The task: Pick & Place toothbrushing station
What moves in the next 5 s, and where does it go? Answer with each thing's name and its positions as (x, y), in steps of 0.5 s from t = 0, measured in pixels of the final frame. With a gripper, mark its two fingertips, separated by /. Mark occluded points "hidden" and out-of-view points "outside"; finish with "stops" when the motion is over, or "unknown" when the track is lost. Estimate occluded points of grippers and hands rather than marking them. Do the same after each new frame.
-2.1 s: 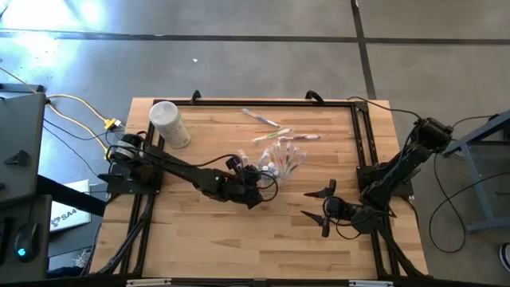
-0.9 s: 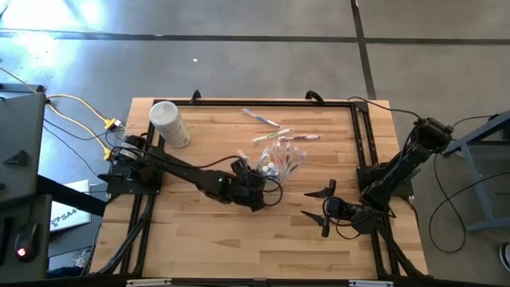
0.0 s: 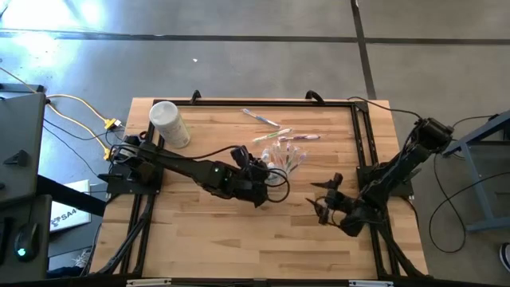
robot's left gripper: (261, 158)/(267, 171) (252, 166)/(258, 179) (245, 177)/(252, 190) (228, 139)/(239, 153) (226, 110)/(235, 124) (221, 96)/(230, 108) (209, 110)/(218, 122) (224, 122)/(229, 135) (229, 123)/(232, 135) (233, 125)/(237, 137) (236, 132)/(239, 144)
robot's right gripper: (305, 197)/(310, 184) (311, 170)/(316, 162) (317, 152)/(321, 145) (325, 124)/(332, 119) (313, 122)/(318, 117) (308, 132)/(311, 126) (304, 136)/(306, 129) (301, 136)/(303, 129) (300, 142)/(302, 135) (305, 142)/(305, 142) (317, 132)/(317, 132)

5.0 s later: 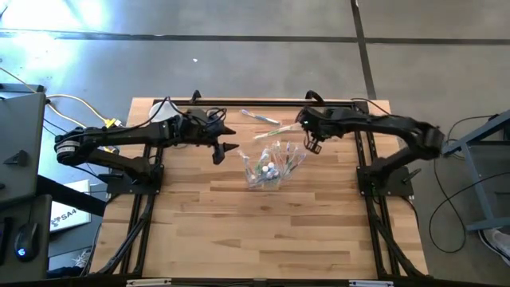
pink wrapped toothbrush: (306, 132) (316, 130) (302, 163) (294, 162) (288, 161) (283, 162) (282, 162) (286, 162) stops
robot's left gripper: (236, 132)/(239, 144) (235, 135)/(238, 147) (235, 136)/(237, 148) (236, 135)/(238, 147) (236, 135)/(238, 147) (236, 135)/(238, 147) (235, 135)/(238, 147) (235, 135)/(238, 147) (235, 136)/(237, 148) (227, 114)/(233, 126) (228, 102)/(233, 112)
robot's right gripper: (317, 132)/(317, 132) (319, 131)/(319, 130) (301, 164)/(301, 164) (292, 165)/(292, 165) (285, 161)/(285, 161) (277, 166)/(277, 165) (276, 170)/(276, 169) (275, 175)/(276, 168) (279, 173)/(282, 164) (283, 170)/(288, 160) (285, 171)/(290, 161)

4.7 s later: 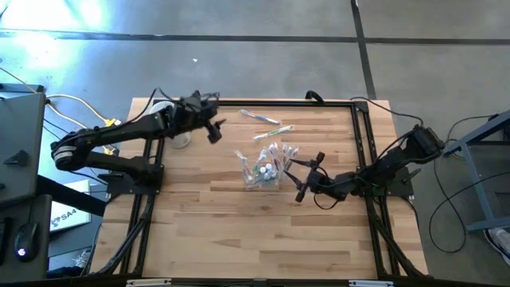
blue wrapped toothbrush: (261, 117) (261, 117) (261, 117) (261, 117) (261, 117) (261, 117) (261, 117) (258, 116) (250, 114) (242, 112) (238, 115)
robot's left gripper: (220, 107)/(226, 119) (236, 101)/(241, 111) (236, 103)/(241, 112) (238, 107)/(244, 115) (239, 109)/(245, 116) (239, 108)/(245, 114) (240, 109)/(245, 113) (243, 112)/(243, 112) (240, 116)/(240, 116) (235, 104)/(235, 104) (235, 98)/(235, 98)

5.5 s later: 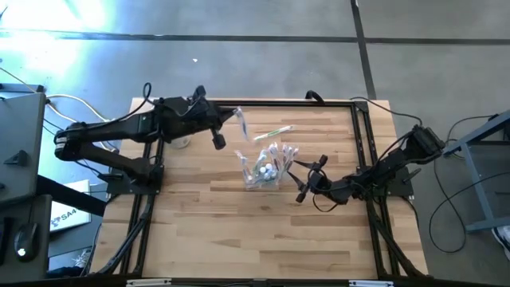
blue wrapped toothbrush: (242, 124) (248, 143) (255, 159) (256, 164) (255, 160) (253, 155) (253, 156) (254, 163) (255, 170) stops
robot's left gripper: (237, 108)/(237, 108) (245, 128)/(245, 128) (255, 147)/(255, 147) (261, 156)/(261, 156) (255, 148)/(255, 148) (248, 138)/(248, 138) (250, 137)/(250, 137) (252, 153)/(252, 153) (255, 170)/(255, 170) (255, 169)/(255, 172) (253, 162)/(255, 173)
robot's right gripper: (288, 172)/(293, 162) (289, 171)/(295, 162) (289, 172)/(295, 163) (290, 175)/(295, 165) (291, 176)/(297, 166) (291, 174)/(297, 165) (291, 174)/(297, 165) (291, 175)/(297, 165) (291, 175)/(297, 165) (291, 174)/(297, 165) (310, 166)/(318, 158)

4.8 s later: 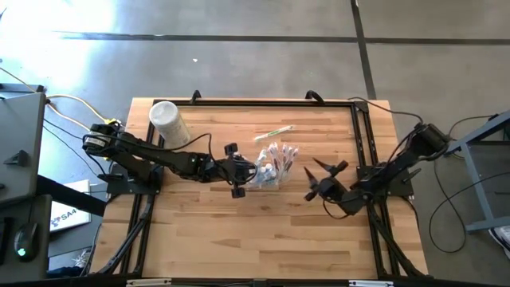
green wrapped toothbrush: (273, 132) (273, 132) (273, 132) (273, 132) (273, 132) (273, 132) (273, 132) (273, 132) (272, 132) (275, 129) (293, 112)
robot's left gripper: (253, 164)/(255, 172) (252, 158)/(255, 169) (244, 146)/(248, 158) (243, 145)/(247, 156) (244, 150)/(247, 161) (245, 153)/(247, 165) stops
robot's right gripper: (303, 168)/(311, 160) (317, 160)/(326, 151) (333, 136)/(340, 126) (337, 114)/(346, 105) (314, 101)/(321, 92) (298, 110)/(301, 103) (289, 125)/(291, 117) (287, 134)/(288, 126) (289, 137)/(291, 130) (297, 136)/(297, 136) (310, 125)/(311, 125)

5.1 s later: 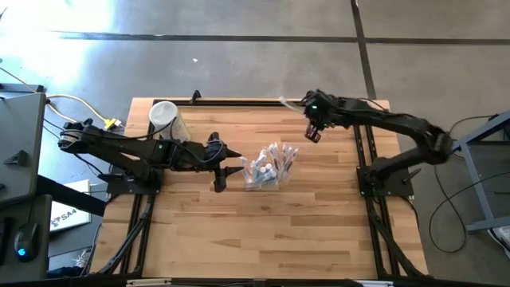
green wrapped toothbrush: (296, 108) (296, 124) (282, 159) (275, 168) (273, 169) (273, 170) (273, 170) (275, 171) (278, 171) stops
robot's left gripper: (242, 156)/(244, 167) (249, 152)/(251, 165) (269, 152)/(271, 167) (276, 158)/(277, 179) (277, 161)/(278, 176) (277, 171)/(277, 172) (278, 172)/(278, 172) (291, 177)/(291, 178) (293, 178)/(293, 178) (292, 177)/(292, 178) (292, 172)/(292, 183)
robot's right gripper: (312, 121)/(313, 120) (312, 133)/(312, 133) (295, 168)/(295, 167) (288, 172)/(288, 171) (285, 172)/(285, 172) (287, 175)/(287, 171) (287, 182)/(285, 170) (277, 181)/(278, 165) (276, 184)/(276, 169) (275, 176)/(275, 175) (278, 173)/(278, 172)

